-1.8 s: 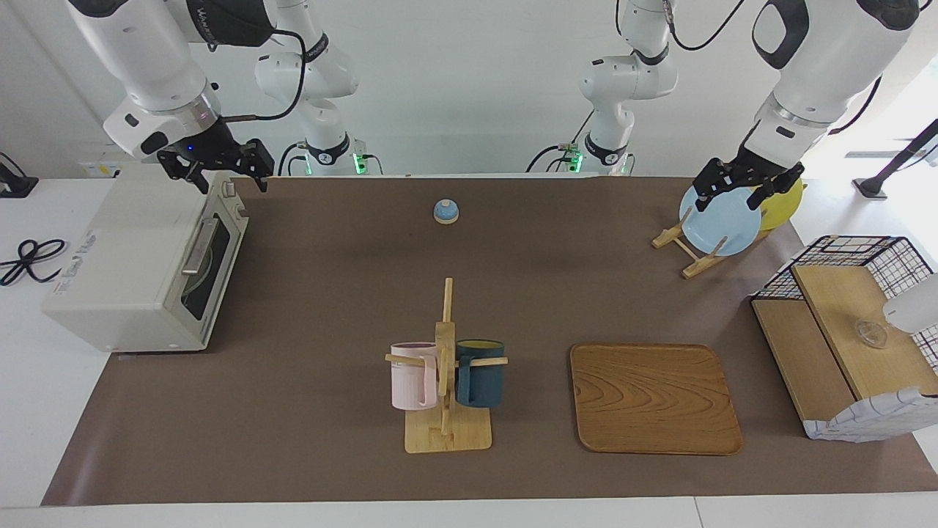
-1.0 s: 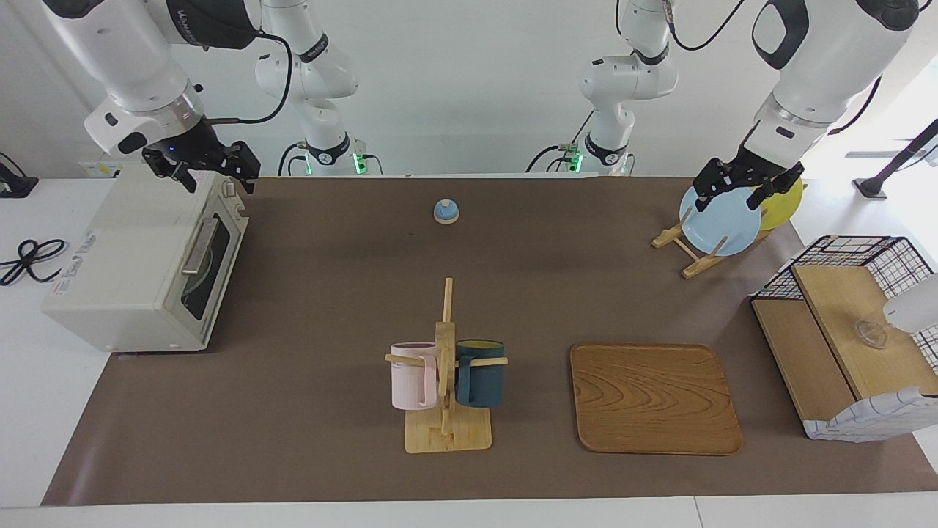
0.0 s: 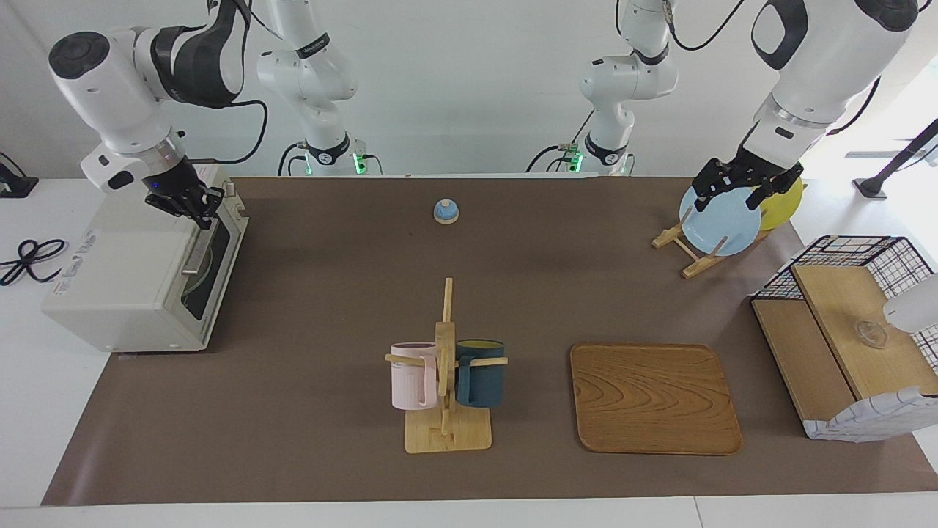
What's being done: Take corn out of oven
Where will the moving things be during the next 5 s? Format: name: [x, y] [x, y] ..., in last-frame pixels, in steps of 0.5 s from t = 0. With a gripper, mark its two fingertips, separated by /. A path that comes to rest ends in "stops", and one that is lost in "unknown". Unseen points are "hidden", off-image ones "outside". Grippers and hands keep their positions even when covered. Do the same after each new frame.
toaster oven door: [210, 273] [210, 273] [210, 273] [211, 273] [216, 272] [228, 272] [241, 277] [250, 283] [255, 287] stops
pale green plate: hidden hidden hidden hidden [179, 271] [182, 271] [190, 271] [197, 271] [203, 273] stops
yellow corn cob: hidden hidden hidden hidden [179, 267] [182, 266] [190, 265] [199, 264] [205, 265] stops
robot's right gripper: [205, 226]/[206, 226] [207, 238]/[208, 238] [200, 239]/[201, 239] [202, 239]/[202, 239] [214, 241]/[214, 241] [243, 251]/[243, 251] [276, 277]/[277, 277] [287, 285]/[287, 285] [295, 294]/[296, 294] [299, 300]/[299, 300] [314, 299]/[315, 299]

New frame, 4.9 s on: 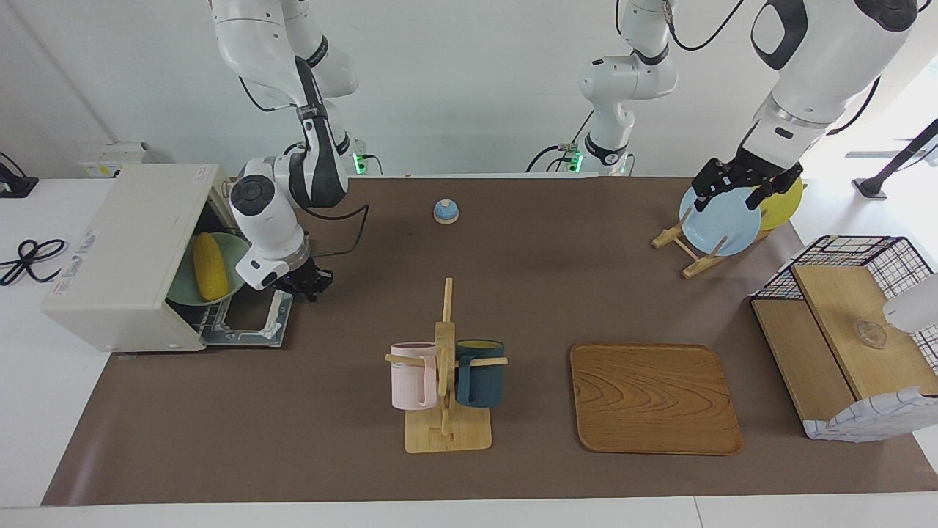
robot's right gripper: [312, 299]/[312, 299] [309, 286]/[309, 286] [267, 258]/[274, 258] [246, 264]/[259, 264] [244, 265]/[262, 264] [246, 268]/[264, 267] [242, 267]/[258, 266] [243, 266]/[257, 265] [245, 264]/[258, 264] [247, 263]/[258, 263] [248, 261]/[251, 261]

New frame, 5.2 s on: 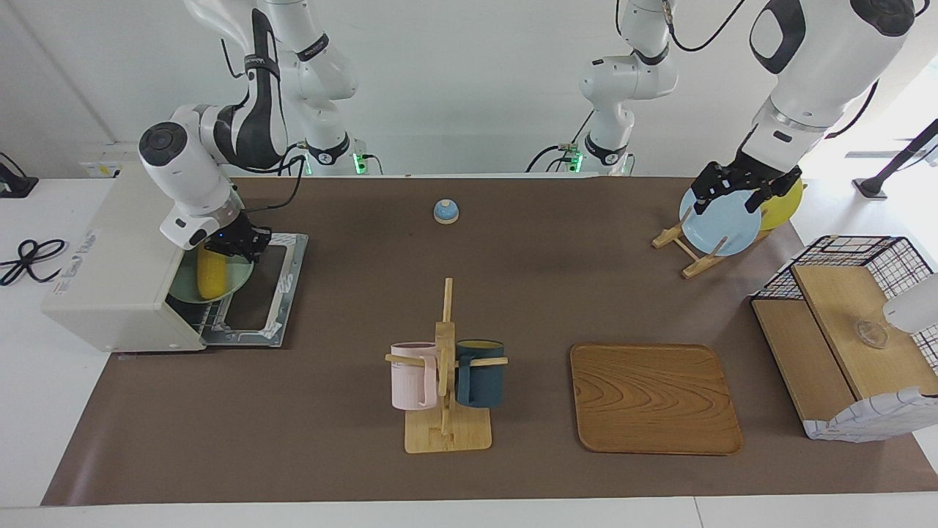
pale green plate: [210, 271] [226, 273] [257, 271] [289, 259] [354, 253] [433, 268] [455, 273] stops
yellow corn cob: [211, 267] [227, 269] [249, 267] [281, 256] [347, 251] [425, 266] [448, 271] stops
robot's left gripper: [702, 210]/[751, 207] [699, 209]/[749, 207] [700, 211]/[750, 208] [703, 212]/[752, 209] [701, 218]/[749, 215] [694, 228]/[741, 225] [700, 233]/[747, 231] [698, 242]/[745, 241] [689, 245]/[735, 246] [655, 252]/[701, 255] [569, 261]/[613, 269]
robot's right gripper: [252, 261]/[255, 260] [263, 259]/[264, 259] [299, 258]/[300, 258] [329, 249]/[331, 249] [397, 251]/[398, 251] [476, 271]/[477, 271] [493, 277]/[494, 277] [489, 279]/[494, 281] [483, 277]/[490, 279] [394, 260]/[395, 261] [334, 262]/[335, 262]

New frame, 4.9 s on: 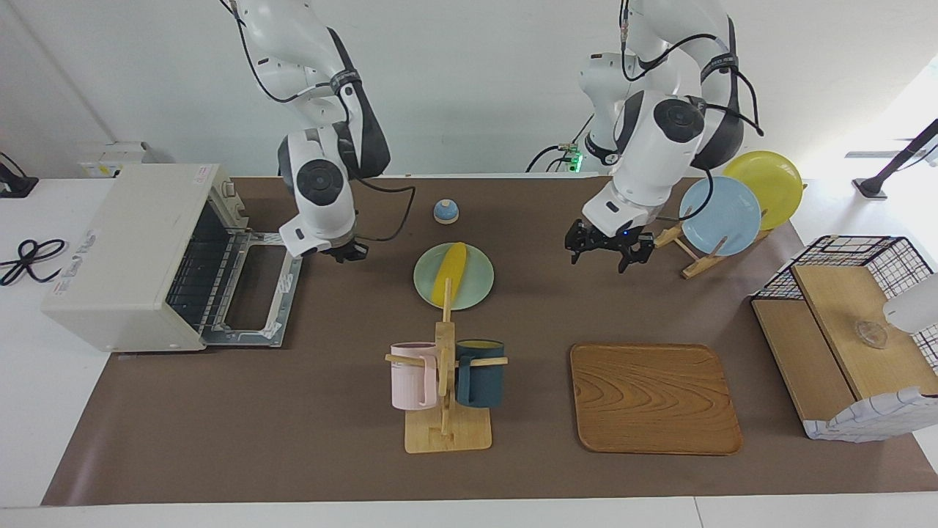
toaster oven door: [256, 289] [256, 289] [256, 289] [255, 289] [254, 286] [238, 276] [219, 273] [210, 273] stops
yellow corn cob: [448, 274] [448, 274] [448, 274] [448, 274] [448, 275] [469, 278] [565, 304] [648, 355] [667, 391] [661, 394] [661, 396]
robot's left gripper: [578, 262]/[622, 269] [510, 264]/[551, 275] [452, 267]/[489, 282] [434, 268]/[469, 283] [433, 270]/[466, 285] [447, 276]/[468, 283] [553, 295]/[578, 298] [641, 372]/[666, 370] [655, 399]/[679, 397] [648, 398]/[688, 399] [674, 380]/[719, 379]
robot's right gripper: [341, 260]/[342, 260] [317, 267]/[318, 267] [312, 268]/[313, 268] [307, 266]/[308, 266] [304, 264]/[304, 264] [271, 234]/[271, 234] [212, 215]/[212, 215] [203, 202]/[203, 202] [228, 197]/[231, 197] [212, 194]/[254, 194] [213, 194]/[265, 193]

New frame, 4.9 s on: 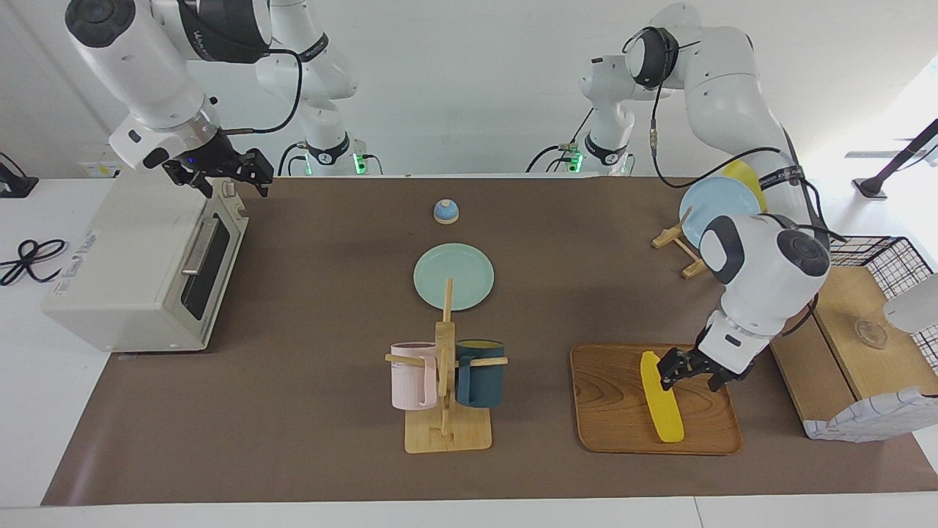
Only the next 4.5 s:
robot's left gripper: [668, 386]/[713, 386] [701, 313]/[748, 311] [717, 232]/[764, 229] [719, 200]/[765, 195] [723, 197]/[769, 190] [715, 215]/[762, 208] [717, 207]/[765, 199] stops

